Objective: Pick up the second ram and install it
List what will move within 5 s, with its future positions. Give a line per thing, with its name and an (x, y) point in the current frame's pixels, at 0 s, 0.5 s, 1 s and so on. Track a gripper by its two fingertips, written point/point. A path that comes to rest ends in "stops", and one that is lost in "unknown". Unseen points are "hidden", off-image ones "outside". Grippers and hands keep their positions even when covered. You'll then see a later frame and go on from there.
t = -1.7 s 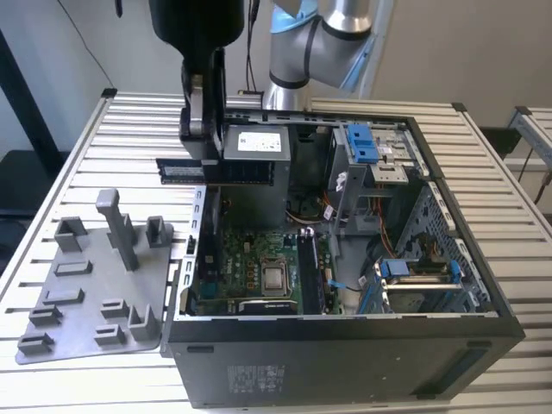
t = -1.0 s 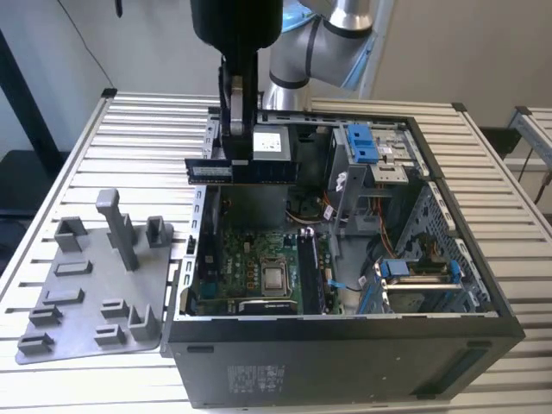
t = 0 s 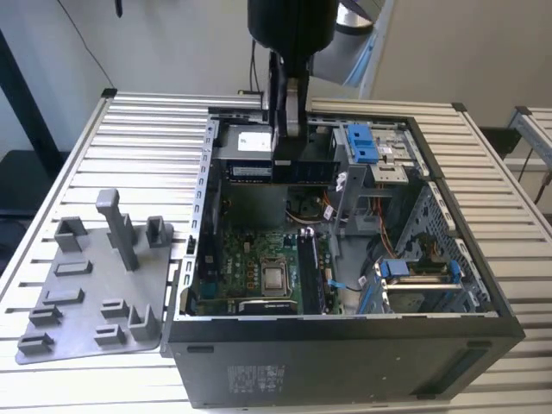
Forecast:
RAM stick with white label: (281, 173) (301, 173) (319, 173) (337, 173) (346, 173) (350, 172) (351, 170) (348, 161) (346, 153) (344, 146) (341, 141)
black two-finger gripper: (282, 169)/(282, 166) (303, 169)/(302, 166) (322, 169)/(322, 166) (342, 170)/(341, 166) (352, 170)/(351, 166) (357, 169)/(356, 165) (357, 167)/(356, 164) (354, 158)/(353, 155) (351, 149)/(350, 146) (348, 142)/(347, 139) (345, 137)/(345, 133)

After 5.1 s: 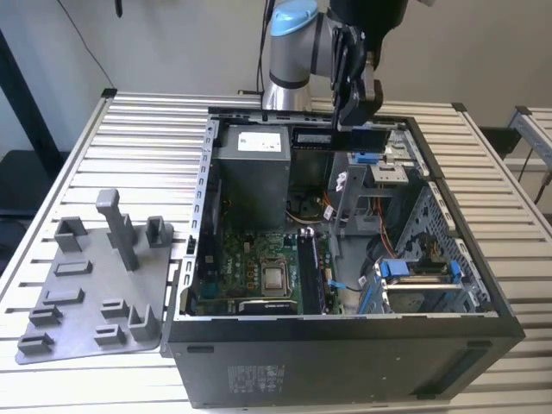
RAM stick with white label: (341, 140) (339, 134) (337, 129) (335, 124) stops
black two-finger gripper: (345, 135)/(344, 132) (343, 129)/(342, 126) (341, 124)/(340, 120) (338, 119)/(338, 115) stops

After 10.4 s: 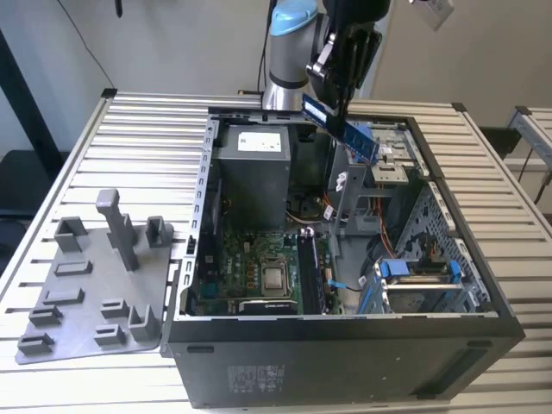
RAM stick with white label: (338, 128) (338, 128) (338, 129) (338, 130) (338, 130) (338, 131) (338, 133) (337, 134) (337, 136) stops
black two-finger gripper: (332, 123)/(336, 122) (332, 124)/(337, 123) (332, 125)/(337, 124) (332, 126)/(337, 125) (332, 128)/(337, 126) (332, 129)/(337, 127) (332, 130)/(337, 128) (332, 131)/(337, 130) (332, 133)/(337, 132) stops

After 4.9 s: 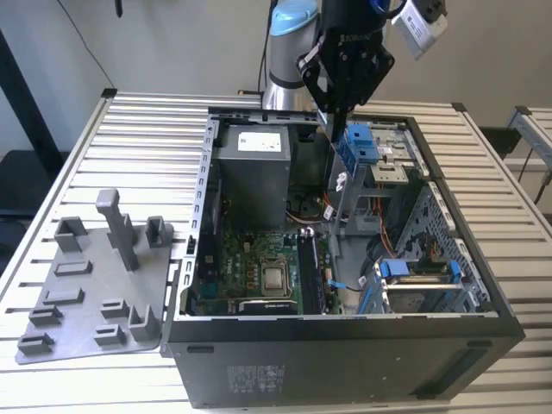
RAM stick with white label: (336, 139) (336, 141) (336, 142) (336, 144) (336, 147) (335, 149) (335, 151) (334, 152) (334, 154) stops
black two-finger gripper: (333, 136)/(338, 135) (333, 138)/(338, 137) (333, 140)/(338, 139) (333, 141)/(338, 141) (333, 143)/(338, 143) (332, 146)/(338, 146) (332, 148)/(337, 148) (332, 149)/(337, 149) (332, 150)/(337, 150) stops

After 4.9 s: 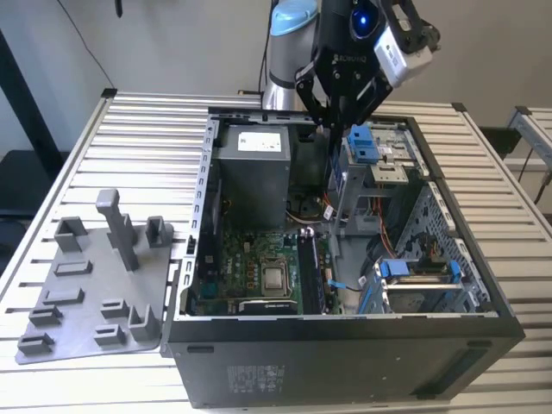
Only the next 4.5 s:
RAM stick with white label: (334, 156) (333, 163) (332, 169) (331, 176) (331, 182) (330, 187) (329, 192) (328, 196) (328, 198) (328, 201)
black two-finger gripper: (331, 153)/(336, 153) (330, 159)/(335, 159) (329, 166)/(335, 166) (329, 172)/(334, 172) (328, 179)/(334, 179) (328, 184)/(333, 184) (326, 189)/(332, 189) (326, 192)/(331, 192) (326, 195)/(331, 195) (325, 198)/(330, 198)

